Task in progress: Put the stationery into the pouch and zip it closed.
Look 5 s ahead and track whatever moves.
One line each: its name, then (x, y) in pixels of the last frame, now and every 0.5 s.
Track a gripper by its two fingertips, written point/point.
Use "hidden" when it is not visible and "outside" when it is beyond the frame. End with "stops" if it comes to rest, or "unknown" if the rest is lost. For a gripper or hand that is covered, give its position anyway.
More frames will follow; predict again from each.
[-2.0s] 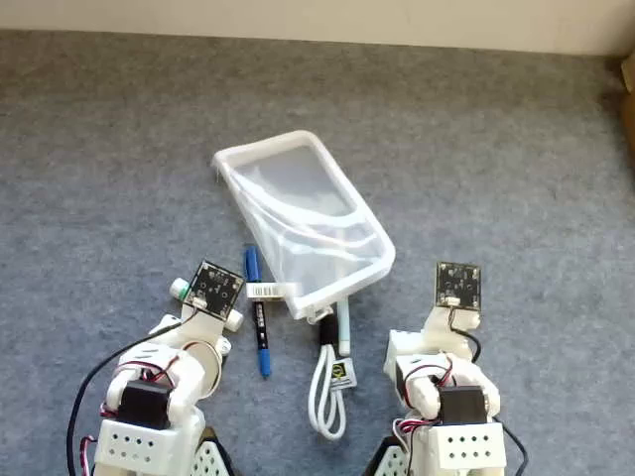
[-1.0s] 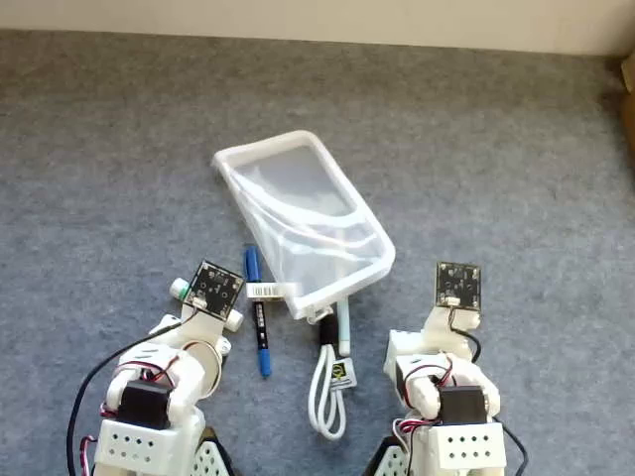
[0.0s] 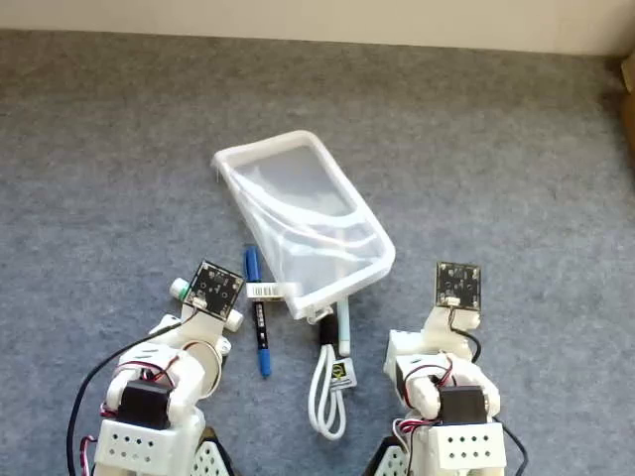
left gripper: (195, 319)/(202, 322) (195, 319)/(202, 322) (195, 319)/(202, 322) (181, 316)/(188, 318) (158, 310)/(166, 311) stops
right gripper: (426, 337)/(434, 337) (426, 337)/(434, 337) (426, 337)/(434, 337) (430, 336)/(438, 336) (422, 323)/(430, 322) (387, 297)/(394, 293) (361, 296)/(383, 289) (322, 324)/(355, 312) (321, 328)/(349, 318) (319, 332)/(343, 323) (314, 312)/(330, 306)

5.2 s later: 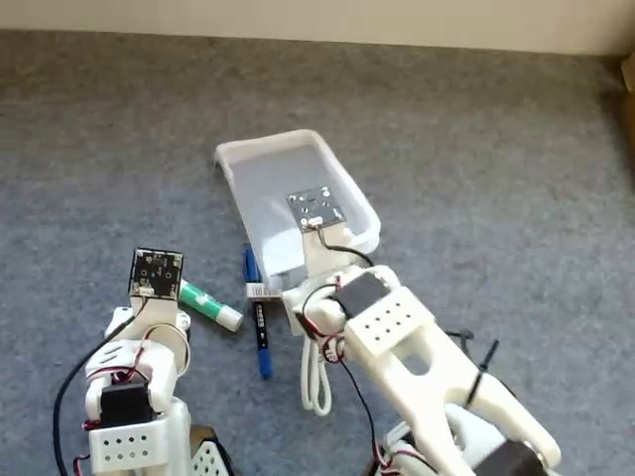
translucent white zipper pouch: (295, 208) (295, 206) (296, 205) (296, 205) (297, 203) (295, 203) (284, 205) (269, 205) (269, 205) (271, 205) (282, 205)
left gripper: (155, 310)/(164, 311) (153, 300)/(216, 297) (175, 280)/(245, 282) (199, 274)/(268, 284) (210, 268)/(276, 280) (213, 264)/(276, 277) (205, 263)/(247, 272) (190, 263)/(202, 265) (190, 263)/(202, 265) (190, 263)/(206, 265) (189, 260)/(223, 265)
right gripper: (312, 303)/(324, 298) (308, 281)/(320, 276) (304, 274)/(316, 269) (304, 274)/(316, 269) (306, 277)/(319, 272) (305, 283)/(318, 278) (311, 283)/(324, 278) (323, 278)/(336, 275) (344, 283)/(357, 280) (361, 286)/(373, 283) (358, 284)/(370, 280)

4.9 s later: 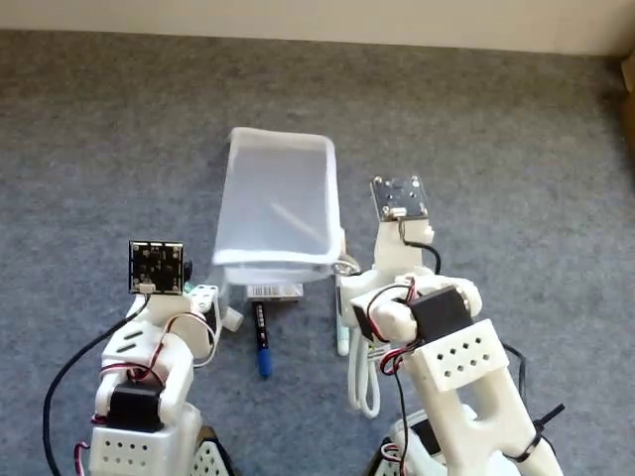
translucent white zipper pouch: (280, 205) (293, 203) (303, 209) (302, 217) (308, 222) (286, 237) (255, 242) (217, 246) (200, 247) (190, 245) (190, 245)
left gripper: (189, 263)/(220, 267) (189, 250)/(234, 256) (201, 251)/(236, 260) (202, 242)/(236, 259) (221, 253)/(250, 271) (206, 273)/(219, 278) (176, 270)/(185, 272) (138, 263)/(148, 263) (123, 262)/(133, 262) (114, 262)/(124, 261) (114, 262)/(124, 261)
right gripper: (362, 282)/(375, 279) (339, 292)/(352, 288) (340, 291)/(354, 287) (332, 304)/(346, 299) (341, 320)/(355, 315) (341, 320)/(355, 315) (359, 310)/(389, 302) (363, 302)/(397, 292) (353, 290)/(387, 279) (346, 275)/(380, 264) (336, 257)/(368, 249)

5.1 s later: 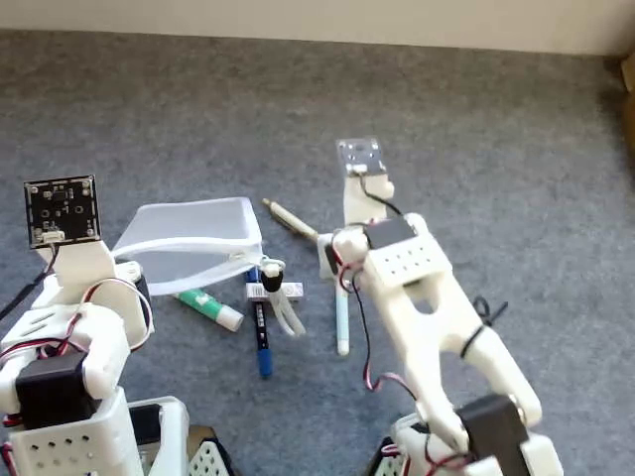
translucent white zipper pouch: (190, 245) (183, 246) (178, 247) (178, 247) (178, 247) (178, 247) (178, 247) (178, 247) (178, 247) (189, 246) (197, 233)
pastel pink and blue pen: (341, 292) (341, 292) (334, 301) (334, 308) (332, 320) (337, 321) (346, 339) (366, 352) (382, 361) (387, 351) (380, 319)
beige ballpoint pen: (313, 234) (313, 234) (306, 232) (299, 240) (289, 251) stops
left gripper: (114, 262)/(124, 261) (106, 263)/(116, 262) (101, 265)/(111, 264) (101, 266)/(111, 265) (101, 266)/(111, 265) (102, 267)/(112, 266) (102, 267)/(112, 266) (102, 267)/(112, 266) (102, 267)/(112, 266) (112, 260)/(122, 259) (120, 230)/(130, 229)
right gripper: (334, 253)/(366, 246) (332, 248)/(362, 244) (327, 253)/(349, 250) (315, 260)/(335, 254) (304, 268)/(324, 261) (310, 276)/(328, 268) (321, 288)/(336, 280) (337, 304)/(350, 297) (350, 318)/(363, 311) (360, 309)/(373, 302) (366, 272)/(380, 267)

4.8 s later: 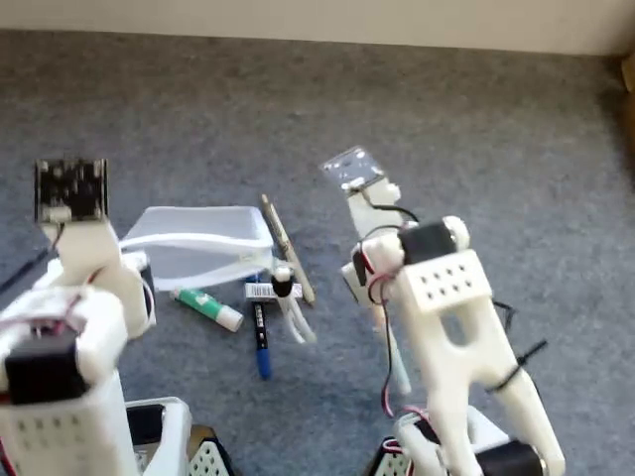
translucent white zipper pouch: (199, 246) (195, 219) (194, 198) (193, 196) (193, 196) (194, 198) (199, 206) (199, 202) (197, 198) (173, 195) (149, 193)
pastel pink and blue pen: (386, 336) (370, 277) (353, 195) (298, 178) (268, 160) (240, 166) (217, 207) (204, 206) (196, 203) hidden hidden
left gripper: (121, 253)/(131, 253) (119, 212)/(128, 211) (117, 197)/(127, 195) (117, 196)/(127, 194) (117, 196)/(127, 194) (118, 197)/(128, 195) (122, 198)/(132, 196) (120, 197)/(130, 195) (117, 196)/(127, 194) (91, 199)/(100, 197) (67, 203)/(76, 200)
right gripper: (365, 296)/(378, 289) (368, 235)/(384, 232) (371, 171)/(391, 173) (318, 155)/(344, 154) (289, 138)/(317, 137) (255, 146)/(282, 141) (228, 208)/(245, 196) (223, 219)/(244, 199) (258, 199)/(289, 180) (287, 194)/(323, 180) (299, 215)/(335, 202)

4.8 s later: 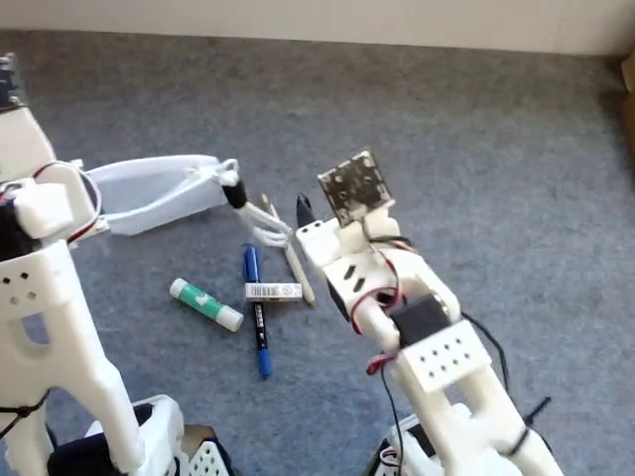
translucent white zipper pouch: (155, 193) (140, 192) (140, 194) (140, 194) (140, 194) (140, 194) (140, 194) (140, 194) (140, 194) (143, 194) (186, 196)
beige ballpoint pen: (289, 251) (289, 251) (289, 251) (310, 266) (331, 281) (338, 286) (338, 287) (338, 287) (338, 287) (339, 286) (342, 274)
left gripper: (71, 201)/(80, 198) (62, 205)/(70, 202) (62, 207)/(70, 204) (62, 207)/(70, 204) (62, 207)/(70, 204) (62, 207)/(70, 204) (62, 207)/(70, 204) (62, 207)/(70, 204) (62, 207)/(70, 204) (65, 206)/(74, 203) (107, 198)/(117, 196)
right gripper: (302, 195)/(340, 183) (296, 245)/(327, 229) (283, 257)/(309, 243) (303, 267)/(323, 256) (323, 278)/(337, 270) (326, 282)/(346, 272) (314, 258)/(335, 247) (314, 253)/(329, 244) (316, 254)/(327, 248) (316, 251)/(326, 245) (322, 240)/(334, 234)

